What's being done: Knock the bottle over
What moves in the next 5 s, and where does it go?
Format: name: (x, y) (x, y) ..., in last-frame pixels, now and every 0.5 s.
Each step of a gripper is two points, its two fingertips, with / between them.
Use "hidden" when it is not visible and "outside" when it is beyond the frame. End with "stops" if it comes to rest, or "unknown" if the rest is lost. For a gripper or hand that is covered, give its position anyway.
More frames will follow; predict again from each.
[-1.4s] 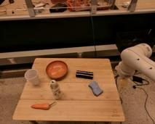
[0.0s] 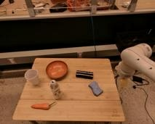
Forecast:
robot's right gripper: (120, 89)/(115, 72) (116, 89)/(111, 71) (110, 88)/(103, 71) (100, 87)/(92, 71) (93, 88)/(83, 73) (88, 88)/(77, 74) (87, 88)/(75, 74) (86, 88)/(74, 75) (85, 88)/(72, 75) (84, 88)/(71, 76) (84, 88)/(71, 76)

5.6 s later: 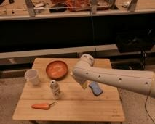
robot's right gripper: (84, 89)/(71, 77) (84, 89)/(71, 78) (85, 89)/(71, 79) (85, 89)/(70, 79) (84, 90)/(69, 80) (83, 90)/(68, 81) (79, 89)/(64, 82) (75, 89)/(60, 83) (72, 89)/(59, 84) (66, 88)/(61, 86) (58, 89)/(57, 88)

